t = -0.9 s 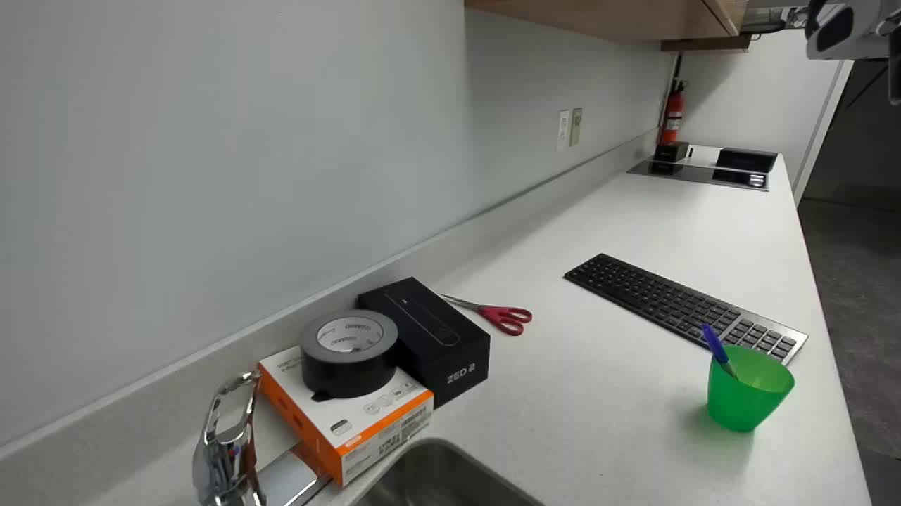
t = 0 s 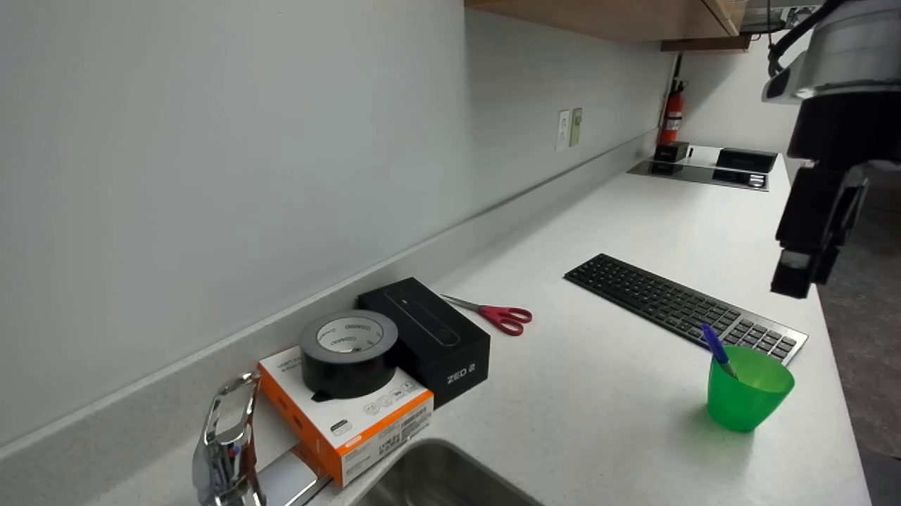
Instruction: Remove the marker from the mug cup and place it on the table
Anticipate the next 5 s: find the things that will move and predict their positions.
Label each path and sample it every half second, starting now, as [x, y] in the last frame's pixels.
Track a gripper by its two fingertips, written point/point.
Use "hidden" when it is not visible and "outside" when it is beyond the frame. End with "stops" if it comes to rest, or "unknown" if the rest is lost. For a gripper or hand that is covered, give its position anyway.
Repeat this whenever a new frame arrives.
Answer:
blue-capped marker: [729, 370] [729, 370] [729, 370] [729, 370] [730, 370] [730, 371] [728, 371] [743, 316] [718, 363] [680, 423] [638, 447]
gripper: [813, 279]/[791, 293] [796, 305]/[764, 320] [782, 308]/[748, 323] [737, 330]/[695, 348] [735, 328]/[689, 351] [724, 332]/[695, 346] [710, 330]/[702, 333] [729, 262]/[721, 262] [710, 268]/[703, 267] [652, 376]/[644, 378] [616, 393]/[608, 395]

